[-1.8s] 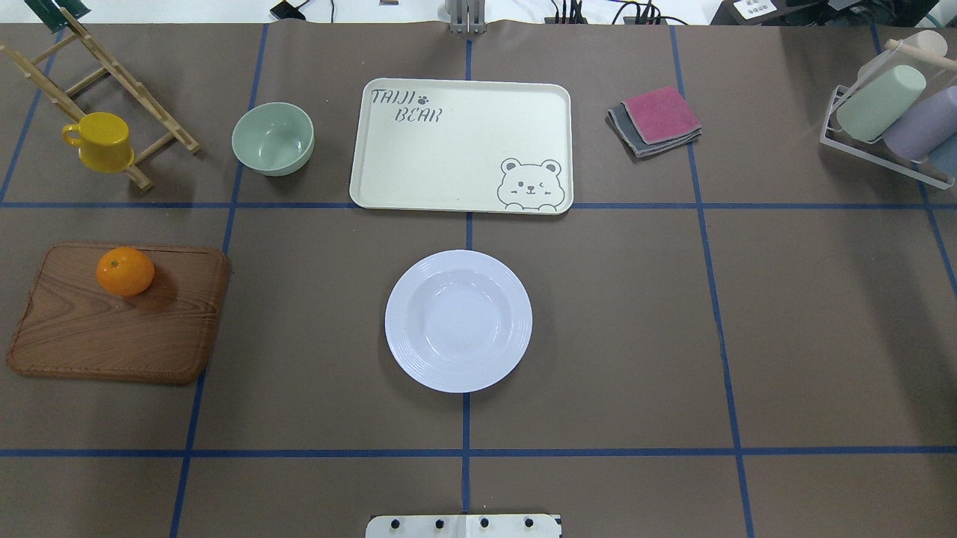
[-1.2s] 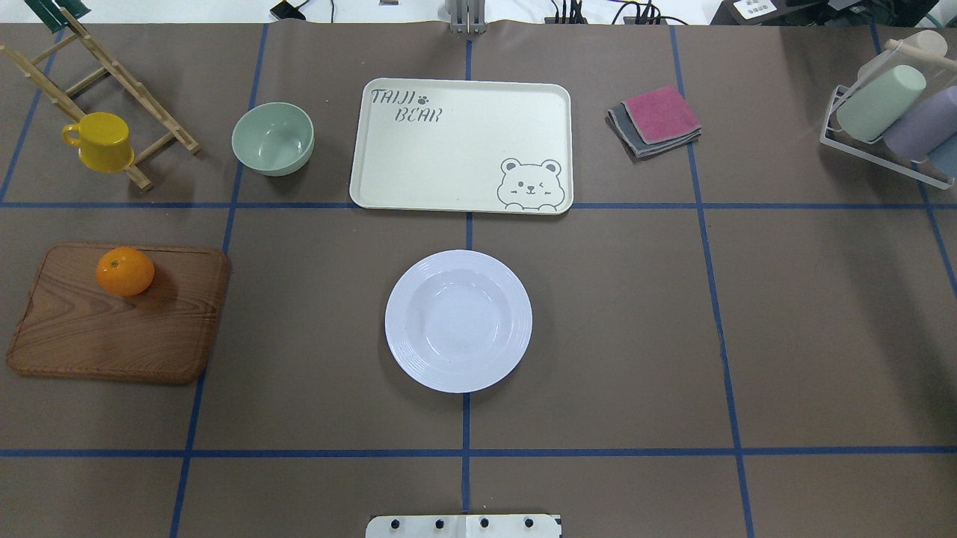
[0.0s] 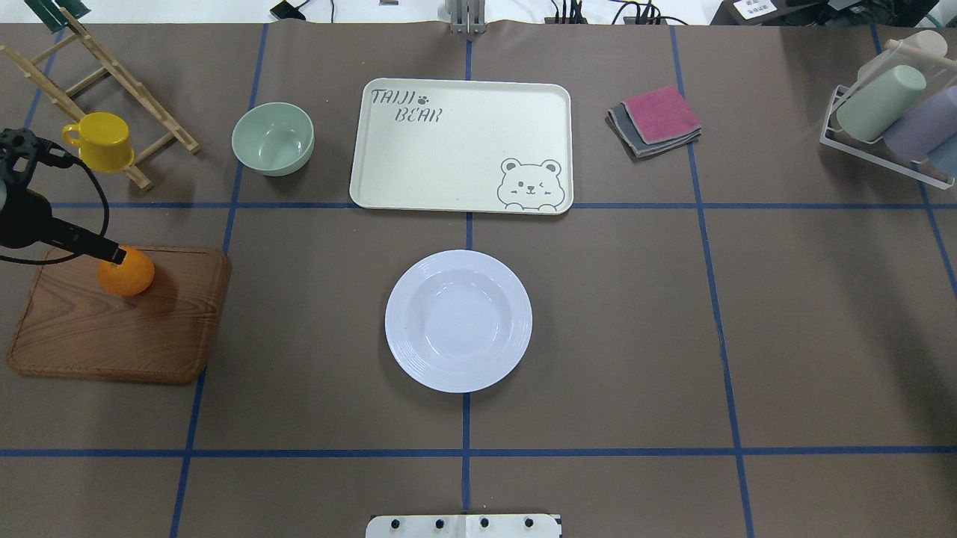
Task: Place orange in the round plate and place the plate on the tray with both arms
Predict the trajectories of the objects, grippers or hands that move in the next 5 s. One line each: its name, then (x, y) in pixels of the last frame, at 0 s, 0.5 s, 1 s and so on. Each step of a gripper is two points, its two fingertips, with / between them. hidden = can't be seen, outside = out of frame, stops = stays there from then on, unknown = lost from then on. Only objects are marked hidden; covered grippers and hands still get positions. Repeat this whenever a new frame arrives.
orange: (126, 271) (126, 271) (136, 263) (165, 243) (234, 235) (352, 252) (443, 286) (464, 313) (456, 319) stops
robot's left gripper: (73, 241)/(121, 258) (103, 254)/(151, 270) (111, 264)/(159, 281) (133, 256)/(171, 271) (210, 216)/(254, 224) (333, 251)/(379, 253) (430, 288)/(477, 287) (442, 310)/(487, 312) (431, 309)/(487, 312) (377, 265)/(437, 274) (176, 180)/(237, 207)
robot's right gripper: outside outside outside outside outside outside outside outside outside outside (860, 197)/(908, 193)

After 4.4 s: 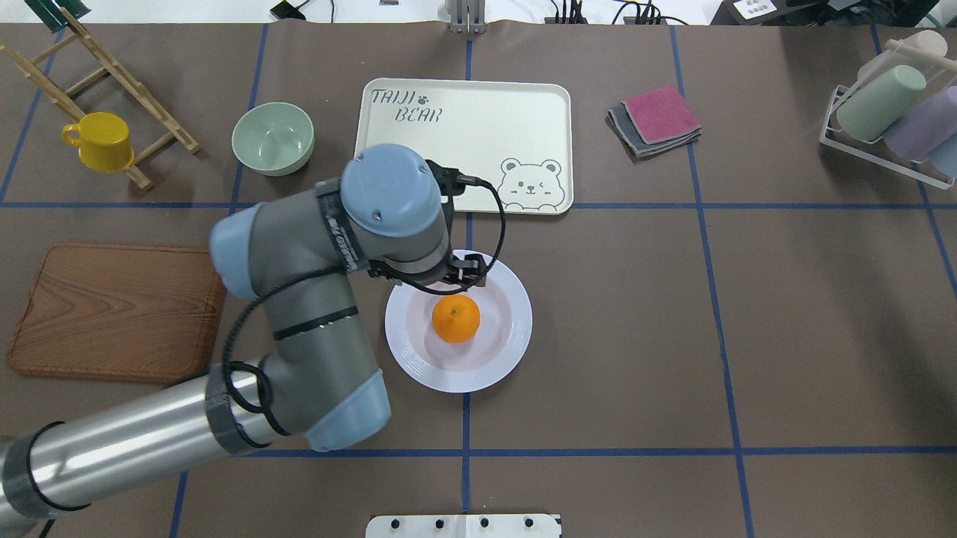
orange: (456, 318) (456, 318) (456, 318) (456, 318) (456, 318) (456, 318) (456, 318) (456, 318) (453, 316) (459, 273) (440, 265)
round white plate: (458, 321) (458, 321) (458, 321) (458, 321) (458, 321) (458, 321) (458, 321) (457, 321) (454, 318) (444, 300) (450, 287)
robot's left gripper: (401, 278)/(460, 285) (215, 197)/(276, 221) (22, 137)/(82, 172) outside outside outside outside stops
robot's right gripper: outside (886, 200)/(934, 192) (742, 188)/(790, 201) (616, 223)/(665, 247) (540, 280)/(583, 312) (501, 331)/(538, 365) (496, 334)/(530, 367) (495, 310)/(523, 338) (492, 308)/(515, 333) (493, 306)/(500, 314) (506, 276)/(508, 279)

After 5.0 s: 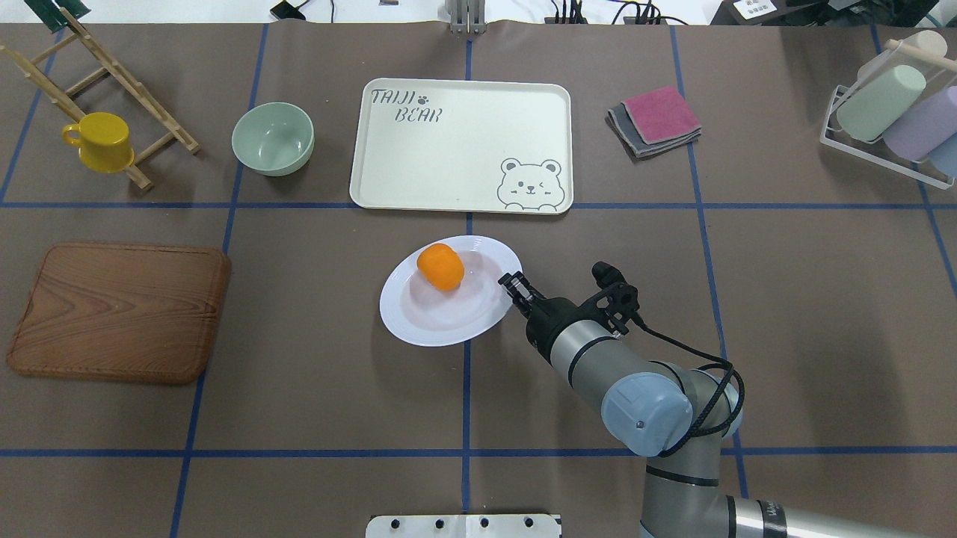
orange: (440, 267) (440, 234) (440, 181) (441, 126) (458, 108) (442, 129) (449, 133) stops
round white plate: (450, 290) (454, 259) (453, 205) (452, 148) (461, 129) (460, 142) stops
robot's right gripper: (505, 279)/(507, 282) (511, 251)/(513, 253) (510, 213)/(511, 216) (505, 154)/(506, 156) (512, 133)/(513, 136) (496, 153)/(508, 172) (503, 167)/(547, 192) (588, 139)/(644, 149) (732, 122)/(788, 118) (893, 148)/(946, 127) outside

